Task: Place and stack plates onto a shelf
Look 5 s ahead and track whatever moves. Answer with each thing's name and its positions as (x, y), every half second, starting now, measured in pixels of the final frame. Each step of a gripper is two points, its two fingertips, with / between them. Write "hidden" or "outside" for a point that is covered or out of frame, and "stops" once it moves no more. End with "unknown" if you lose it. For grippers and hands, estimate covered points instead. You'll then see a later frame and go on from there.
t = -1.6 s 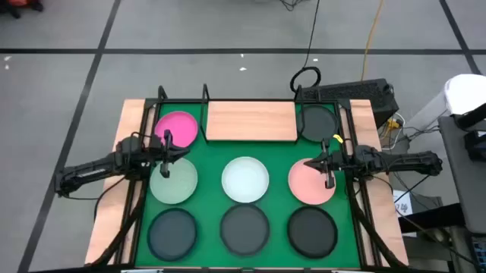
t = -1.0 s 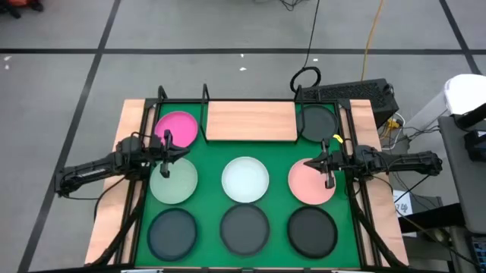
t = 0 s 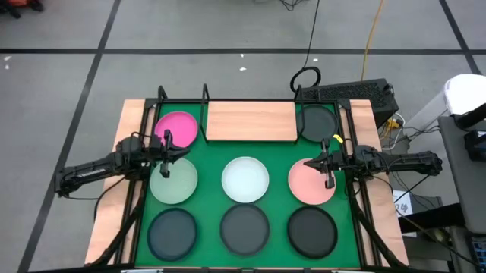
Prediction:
robot's right gripper: (303, 165)/(303, 165) (303, 165)/(303, 165) (303, 165)/(303, 165) (303, 165)/(303, 165) (303, 165)/(303, 165) (303, 165)/(303, 165) (303, 165)/(303, 165) (303, 164)/(303, 164) (303, 163)/(303, 163) (304, 156)/(304, 156) (309, 145)/(309, 145)

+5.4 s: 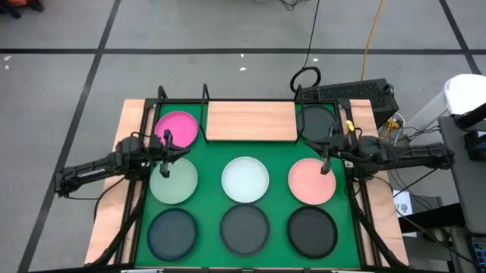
dark gray plate: (317, 123) (317, 123) (317, 123) (317, 123) (317, 123) (322, 119) (318, 105) (294, 84) (273, 104) (275, 117) (277, 120)
robot's right gripper: (305, 142)/(305, 142) (308, 140)/(308, 140) (305, 145)/(308, 138) (309, 142)/(313, 136) (313, 140)/(316, 134) (315, 135)/(316, 135) (319, 117)/(319, 117) (292, 98)/(292, 98) (272, 128)/(272, 128) (276, 136)/(276, 136) (273, 138)/(273, 137)

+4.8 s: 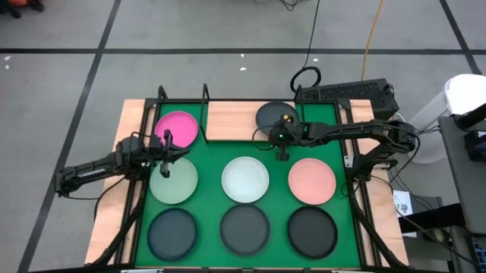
robot's left gripper: (190, 151)/(190, 152) (190, 151)/(190, 152) (190, 151)/(190, 152) (190, 151)/(190, 152) (188, 148)/(188, 148) (186, 136)/(186, 137) (189, 146)/(189, 147) (186, 179)/(186, 180) (193, 191)/(193, 192) (192, 189)/(195, 196) (189, 191)/(192, 197)
robot's right gripper: (274, 138)/(274, 137) (269, 138)/(269, 136) (267, 140)/(267, 138) (271, 165)/(271, 163) (287, 161)/(287, 159) (296, 155)/(296, 154) stops

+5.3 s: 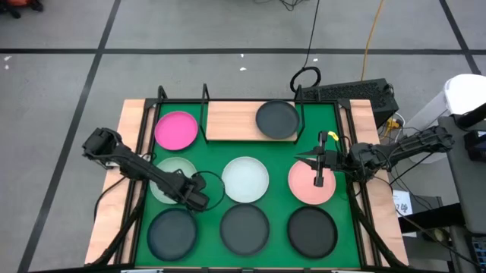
light green plate: (173, 180) (182, 170) (205, 155) (239, 132) (273, 109) (276, 117) stops
robot's left gripper: (189, 190)/(193, 196) (191, 190)/(191, 190) (210, 177)/(210, 178) (247, 133)/(247, 133) (264, 130)/(264, 131) (265, 128)/(264, 132) (263, 120)/(262, 130) (244, 123)/(246, 133) (219, 143)/(220, 150) (214, 150)/(215, 156) (214, 150)/(215, 157)
robot's right gripper: (295, 156)/(295, 155) (295, 156)/(295, 155) (295, 156)/(295, 155) (297, 154)/(297, 152) (298, 154)/(299, 152) (298, 154)/(299, 152) (298, 154)/(299, 152) (298, 155)/(298, 153) (296, 155)/(297, 154) (291, 157)/(292, 154) (283, 173)/(283, 167)

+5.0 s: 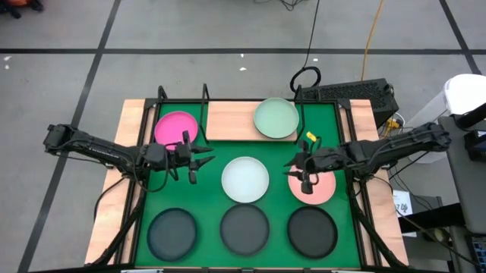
white plate: (245, 180) (245, 180) (246, 180) (246, 180) (247, 180) (254, 163) (268, 111) (274, 108) (275, 113) (276, 117) (276, 117)
robot's right gripper: (283, 173)/(283, 167) (279, 187)/(277, 181) (268, 198)/(267, 193) (266, 194)/(264, 188) (266, 189)/(264, 185) (262, 184)/(262, 184) (265, 135)/(265, 135) (271, 129)/(271, 129) (271, 130)/(272, 128) (269, 134)/(270, 130) (271, 143)/(272, 138)

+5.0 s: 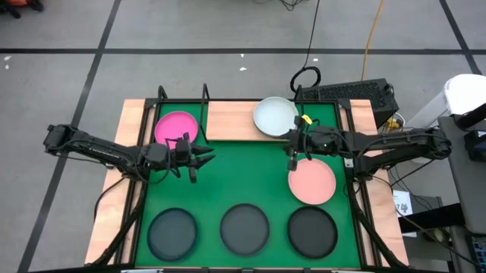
hot pink plate: (176, 130) (176, 130) (176, 130) (176, 130) (176, 130) (176, 130) (176, 130) (176, 130) (173, 124) (192, 96) (241, 86)
robot's left gripper: (214, 150)/(215, 156) (214, 162)/(216, 167) (213, 179)/(215, 184) (188, 151)/(190, 157) (186, 146)/(188, 155) (184, 141)/(190, 150) (185, 142)/(191, 150) (184, 144)/(188, 148) (184, 143)/(184, 144) (200, 112)/(200, 113) (250, 116)/(250, 116)
robot's right gripper: (271, 143)/(272, 138) (271, 154)/(272, 149) (272, 160)/(272, 155) (272, 160)/(272, 155) (272, 160)/(272, 155) (272, 160)/(272, 155) (272, 160)/(272, 155) (272, 160)/(272, 155) (272, 161)/(272, 156) (273, 160)/(274, 155) (291, 155)/(291, 150)

